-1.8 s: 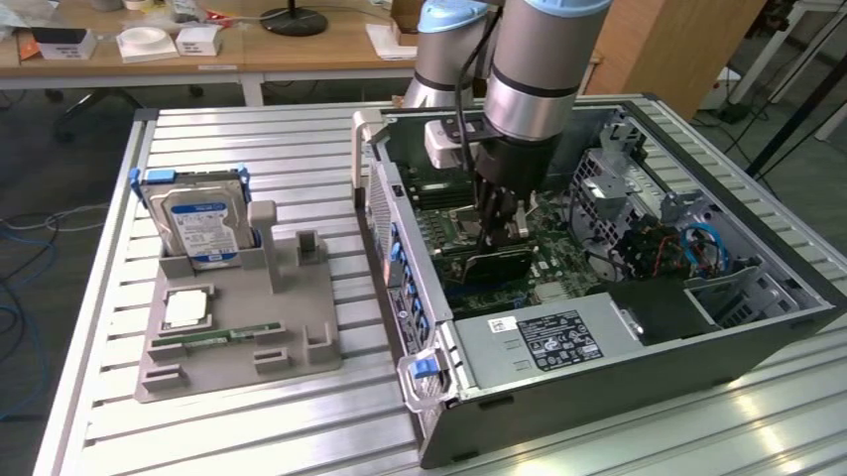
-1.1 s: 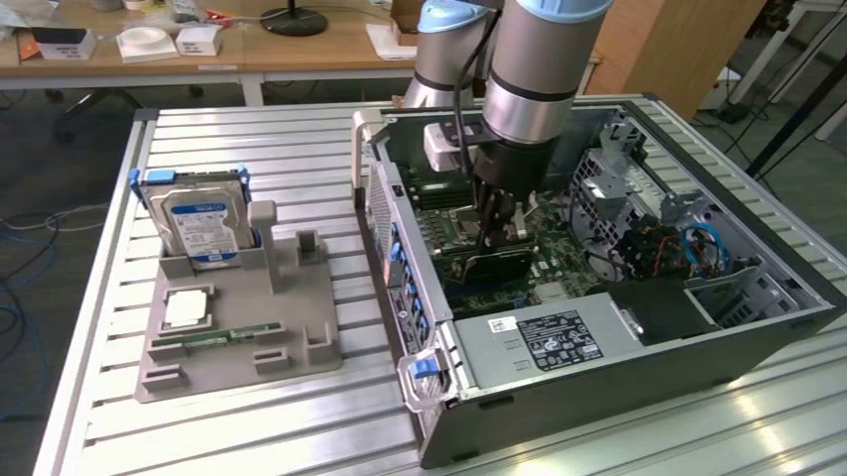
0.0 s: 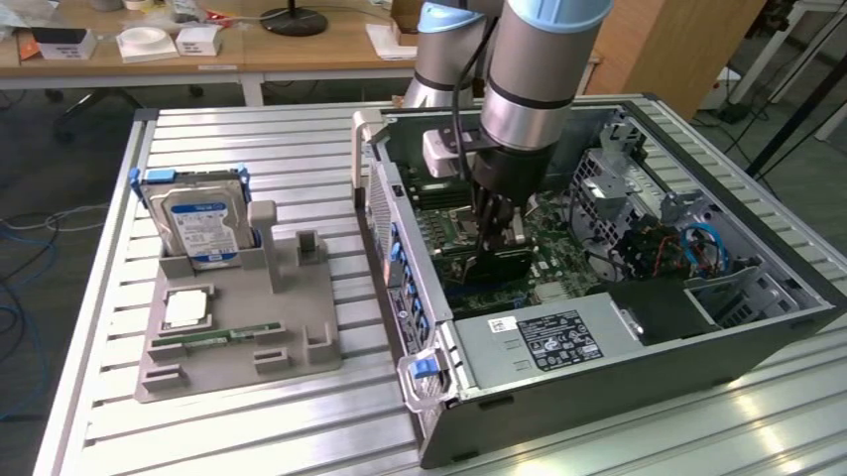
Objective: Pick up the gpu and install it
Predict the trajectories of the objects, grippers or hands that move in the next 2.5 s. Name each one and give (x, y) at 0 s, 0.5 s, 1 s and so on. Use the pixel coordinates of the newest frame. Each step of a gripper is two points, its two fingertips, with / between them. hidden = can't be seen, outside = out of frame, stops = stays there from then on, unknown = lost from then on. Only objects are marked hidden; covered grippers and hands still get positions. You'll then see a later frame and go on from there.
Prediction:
gripper: (482, 252)/(482, 253) (481, 253)/(482, 254) (481, 254)/(481, 254) (481, 253)/(481, 253) (483, 242)/(483, 243) (468, 240)/(468, 241)

